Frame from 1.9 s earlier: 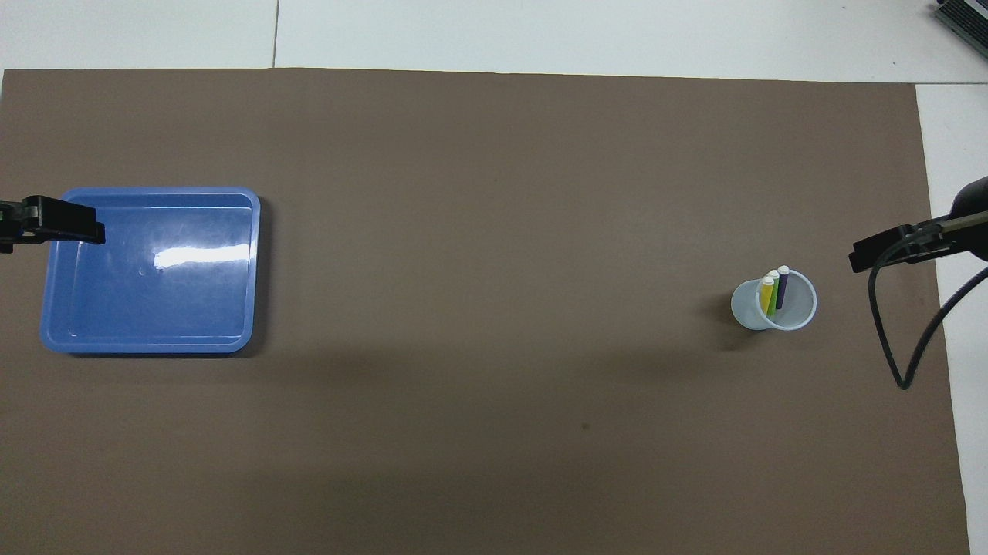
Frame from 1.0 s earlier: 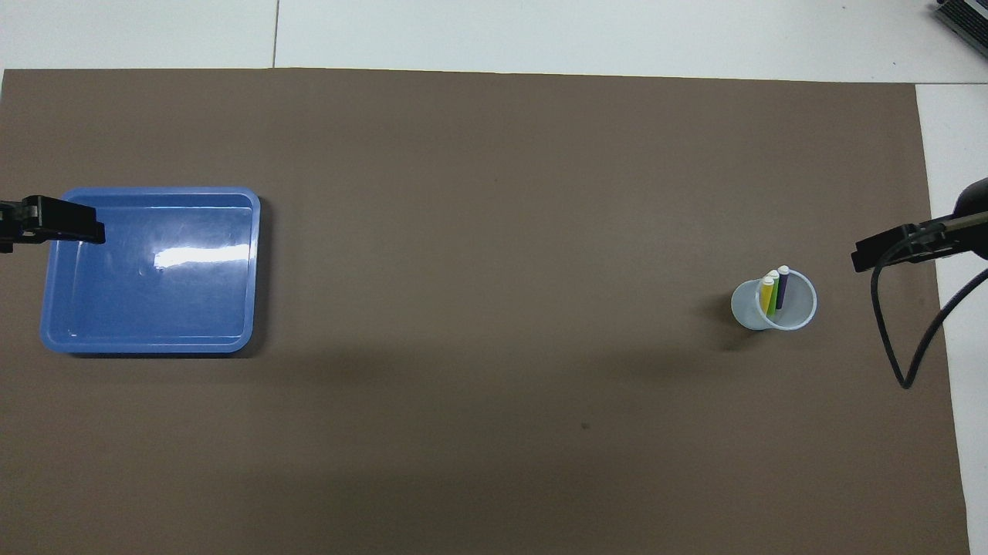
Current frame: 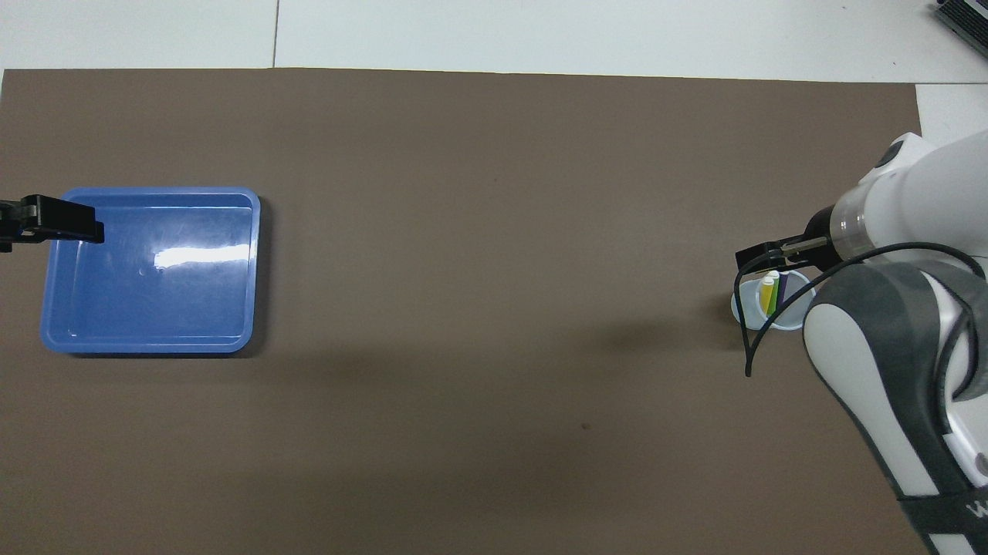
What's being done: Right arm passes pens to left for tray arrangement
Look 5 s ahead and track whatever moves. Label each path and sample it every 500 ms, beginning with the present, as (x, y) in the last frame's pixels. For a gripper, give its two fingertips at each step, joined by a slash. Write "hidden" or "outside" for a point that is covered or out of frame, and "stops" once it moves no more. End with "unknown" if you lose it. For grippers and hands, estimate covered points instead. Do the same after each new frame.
purple pen: (780, 293) (780, 293) (780, 293) (780, 293) (777, 293) (778, 295) (792, 298) (813, 296) (816, 291) (811, 286) (791, 275)
yellow pen: (766, 299) (766, 299) (766, 299) (766, 305) (771, 313) (777, 318) stops
robot's left gripper: (93, 232)/(6, 240) (95, 233)/(8, 242) (107, 233)/(23, 243) (107, 235)/(24, 245) (104, 231)/(21, 242) (106, 230)/(24, 244) (106, 230)/(24, 244) (129, 232)/(51, 248) (213, 247)/(151, 274) (266, 255)/(211, 284) (322, 259)/(275, 296)
robot's right gripper: (815, 256)/(747, 267) (813, 257)/(756, 262) (794, 272)/(745, 272) (783, 282)/(746, 282) (775, 287)/(754, 286) (780, 289)/(767, 289) (806, 292)/(794, 295) (842, 289)/(831, 295) (843, 284)/(833, 290) (841, 277)/(830, 284) (829, 264)/(817, 273)

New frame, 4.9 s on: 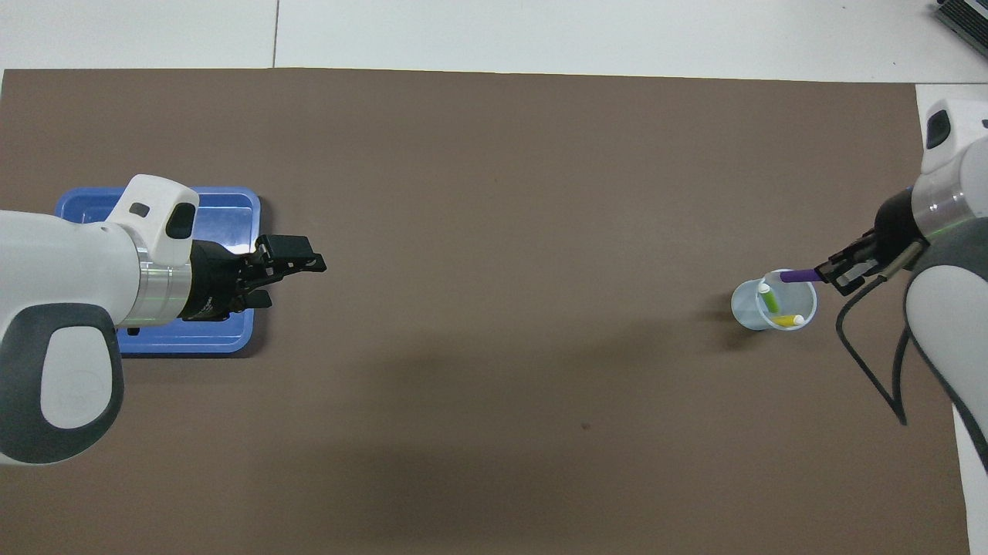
purple pen: (801, 276) (720, 267) (603, 233) (535, 209) (502, 211) (497, 211) stops
robot's left gripper: (318, 262)/(268, 296) (350, 245)/(320, 298) (392, 237)/(378, 298) (433, 242)/(430, 302) (468, 244)/(471, 312) (475, 204)/(487, 278) (482, 190)/(497, 262) (491, 180)/(506, 248) (500, 179)/(516, 247) (508, 183)/(520, 245) (501, 185)/(511, 249)
robot's right gripper: (835, 265)/(824, 274) (760, 265)/(749, 269) (643, 233)/(631, 231) (564, 215)/(554, 210) (531, 223)/(521, 217) (532, 224)/(522, 219) stops

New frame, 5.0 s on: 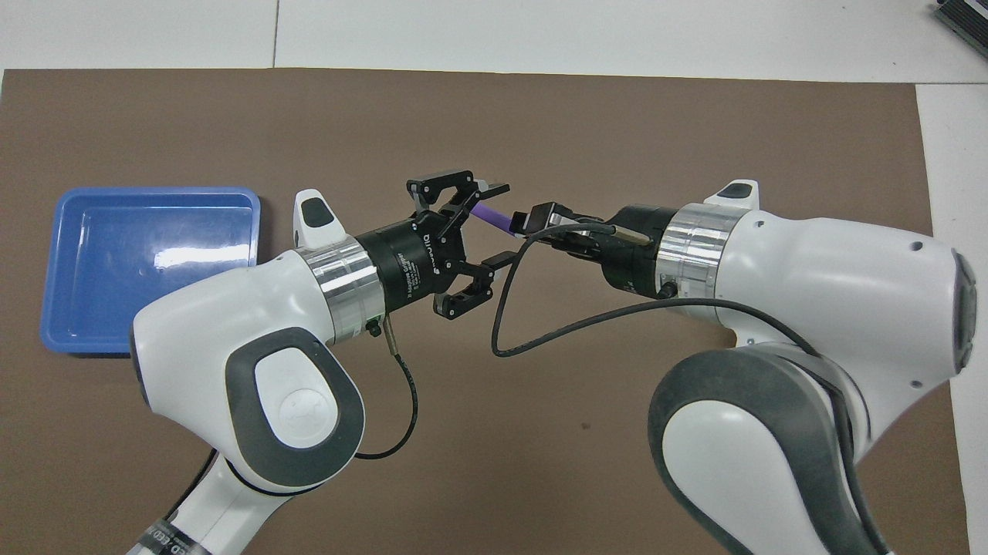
purple pen: (492, 217) (492, 217) (492, 217) (492, 218) (481, 223) (472, 228) (473, 227) (475, 227) (476, 228) (474, 233) (455, 241)
robot's left gripper: (501, 185)/(511, 249) (488, 197)/(497, 258) (488, 199)/(497, 253) (481, 190)/(491, 245) (483, 188)/(493, 243) (484, 189)/(495, 244) (492, 199)/(499, 237) (497, 213)/(500, 228) (497, 213)/(499, 228) (496, 214)/(499, 228) (492, 232)/(492, 246)
robot's right gripper: (527, 229)/(517, 224) (527, 230)/(516, 225) (527, 230)/(516, 225) (527, 230)/(516, 225) (513, 239)/(502, 234) (510, 241)/(499, 236) (510, 241)/(499, 236) (511, 237)/(500, 232) (510, 237)/(500, 233) (537, 247)/(494, 231) (681, 261)/(618, 275)

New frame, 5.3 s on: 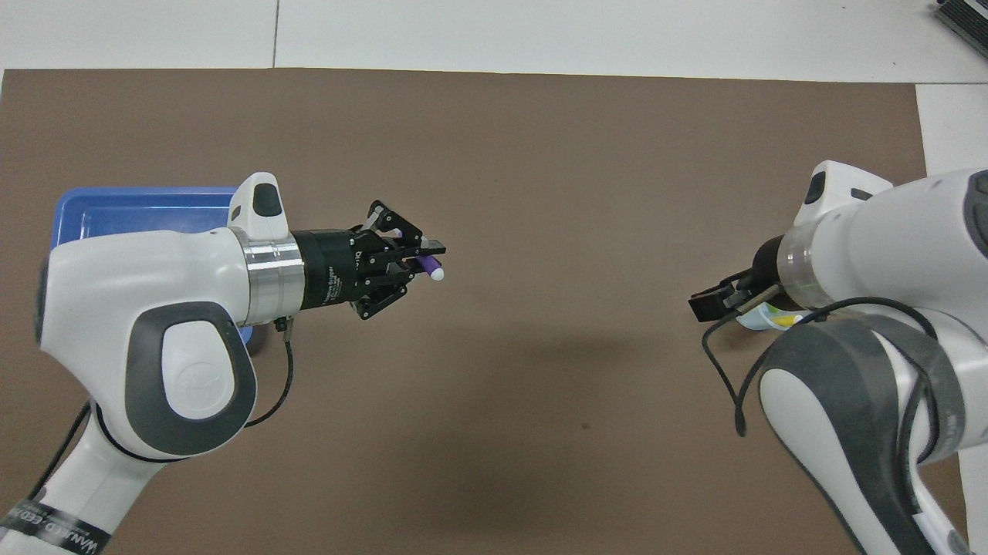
purple pen: (412, 251) (344, 264) (223, 268) (189, 265) (163, 262) (176, 254) (194, 256) (206, 266) (216, 276) stops
yellow pen: (778, 319) (778, 319) (778, 319) (778, 319) (778, 319) (778, 319) (779, 314) (790, 302) (792, 290) (682, 272) (600, 265)
robot's left gripper: (440, 245)/(437, 258) (367, 265)/(359, 275) (241, 280)/(231, 286) (182, 288)/(169, 290) (175, 278)/(162, 279) (188, 268)/(177, 269) (206, 269)/(195, 270) (224, 288)/(214, 289) (225, 290)/(215, 290) (217, 291)/(202, 289) (227, 287)/(186, 282)
robot's right gripper: (758, 269)/(698, 300) (842, 311)/(787, 342) (832, 322)/(784, 347) (818, 322)/(784, 338) (815, 318)/(781, 334) (805, 322)/(788, 330) (804, 316)/(794, 321) (824, 312)/(814, 316) (823, 290)/(811, 297) (689, 278)/(677, 281) (635, 273)/(623, 272)

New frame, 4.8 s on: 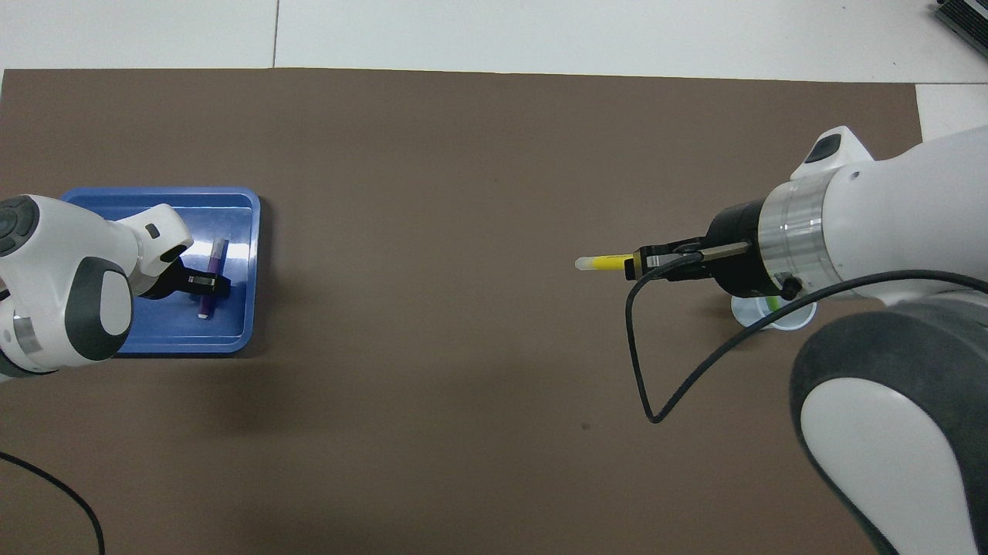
yellow pen: (617, 262) (574, 268) (493, 265) (441, 256) (435, 253) (422, 245) (400, 243) stops
robot's left gripper: (225, 290)/(193, 286) (229, 270)/(183, 270) (230, 242)/(178, 252) (230, 223)/(179, 247) (239, 212)/(198, 258) (281, 194)/(252, 259) (310, 196)/(294, 271) (371, 181)/(370, 260) (380, 172)/(389, 244) (399, 186)/(407, 249) (406, 204)/(408, 260)
robot's right gripper: (643, 270)/(630, 270) (599, 277)/(587, 275) (515, 277)/(504, 271) (460, 273)/(449, 267) (456, 270)/(446, 264) (445, 267)/(435, 261) (420, 267)/(411, 261) stops

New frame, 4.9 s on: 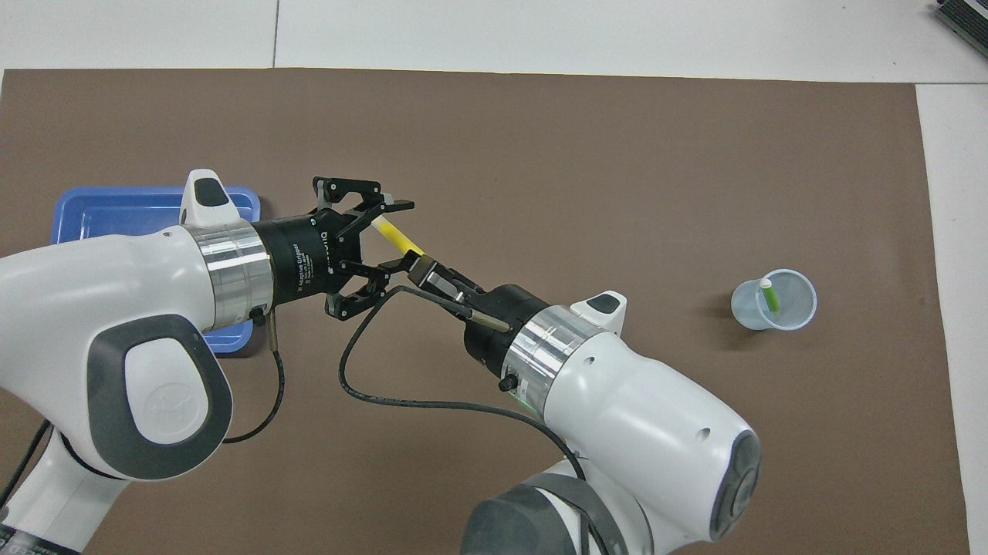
yellow pen: (400, 240) (400, 241) (405, 243) (406, 246) (388, 262) (328, 293) (229, 314) (167, 314) (152, 303) (140, 292) (148, 286)
robot's left gripper: (406, 203)/(409, 257) (405, 212)/(406, 253) (406, 227)/(406, 244) (408, 233)/(408, 248) (390, 243)/(388, 257) (333, 278)/(326, 289) (237, 300)/(227, 307) (177, 312)/(165, 314) (150, 302)/(138, 302) (150, 290)/(140, 290) (154, 281)/(144, 282)
robot's right gripper: (420, 267)/(411, 260) (420, 267)/(411, 260) (422, 265)/(412, 259) (438, 279)/(407, 256) (603, 273)/(543, 266) (740, 265)/(681, 293) (773, 255)/(731, 285) (783, 265)/(745, 291) (793, 272)/(756, 295) (791, 273)/(759, 292) (785, 277)/(759, 292)

